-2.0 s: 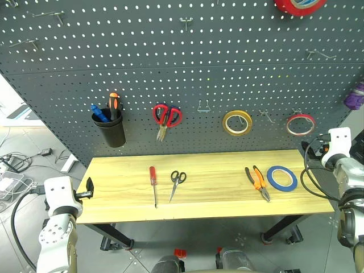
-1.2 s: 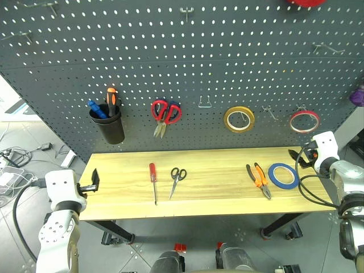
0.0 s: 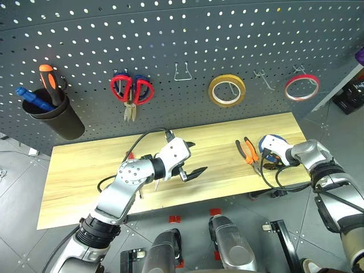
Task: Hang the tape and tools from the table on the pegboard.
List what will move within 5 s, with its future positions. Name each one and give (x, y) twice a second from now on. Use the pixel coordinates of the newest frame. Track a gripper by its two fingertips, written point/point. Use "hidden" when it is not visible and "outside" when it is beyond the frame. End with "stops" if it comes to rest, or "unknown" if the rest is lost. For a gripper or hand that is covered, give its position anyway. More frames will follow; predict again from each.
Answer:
blue tape roll: (274, 149) (279, 150) (279, 119) (268, 86) (252, 87) (245, 83) (237, 81) (234, 81) (241, 80) (247, 82) (254, 83)
orange-handled pliers: (249, 155) (252, 156) (246, 153) (243, 151) (243, 150) (240, 149) (235, 147) (234, 144) (201, 94) (185, 67) (168, 39)
black-handled scissors: (160, 168) (163, 167) (158, 167) (156, 167) (155, 168) (153, 168) (148, 169) (146, 170) (150, 168) (153, 167) (156, 165)
red-handled screwdriver: (135, 173) (137, 170) (134, 172) (131, 172) (130, 172) (128, 173) (123, 176) (120, 177) (124, 175) (127, 173) (131, 171)
left gripper: (196, 144)/(208, 167) (202, 143)/(215, 167) (208, 120)/(224, 145) (197, 121)/(213, 145) (176, 134)/(189, 157) (175, 140)/(187, 163) (175, 141)/(187, 164) (171, 144)/(184, 167) (134, 142)/(156, 158) (133, 126)/(157, 140) (131, 109)/(158, 122)
right gripper: (264, 165)/(271, 152) (273, 163)/(277, 158) (266, 135)/(270, 133) (250, 115)/(261, 111) (232, 142)/(251, 137) (232, 151)/(246, 147) (231, 152)/(240, 149) (231, 147)/(238, 146) (200, 108)/(206, 106) (184, 84)/(191, 82) (168, 60)/(175, 57)

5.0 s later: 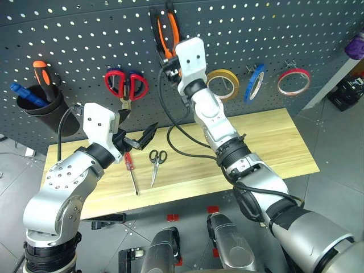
orange-handled pliers: (168, 39) (177, 58) (177, 58) (176, 58) (177, 59) (176, 59) stops
black-handled scissors: (156, 165) (157, 165) (157, 164) (157, 165) (156, 160) (151, 149) (125, 105) (124, 97) (125, 96) (124, 95) (122, 94)
left gripper: (131, 109)/(158, 122) (122, 122)/(152, 129) (140, 158)/(163, 163) (150, 168)/(162, 170) (152, 164)/(156, 165) (148, 154)/(151, 155) (122, 114)/(125, 114) (119, 105)/(123, 106) (118, 122)/(128, 122) (117, 147)/(131, 146) (120, 160)/(131, 159)
right gripper: (168, 60)/(175, 57) (165, 78)/(192, 71) (175, 140)/(194, 122) (174, 168)/(187, 147) (181, 169)/(192, 145) (188, 157)/(200, 132) (190, 139)/(204, 112) (187, 129)/(201, 102) (179, 135)/(193, 110) (172, 149)/(185, 126) (168, 157)/(179, 134)

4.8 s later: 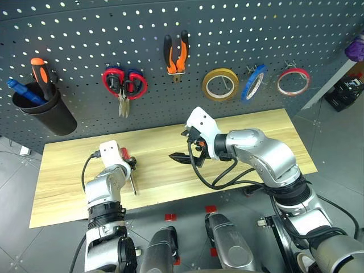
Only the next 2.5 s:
red-handled screwdriver: (129, 169) (127, 169) (72, 87) (39, 37) hidden (43, 97)
left gripper: (118, 159)/(134, 158) (122, 163)/(127, 162) (65, 83)/(75, 83) (19, 34)/(27, 34) (0, 42)/(7, 37) (0, 51)/(14, 40)
right gripper: (168, 155)/(181, 134) (167, 160)/(176, 135) (162, 153)/(171, 125) (149, 140)/(160, 110) (134, 128)/(148, 97) (136, 127)/(151, 96)

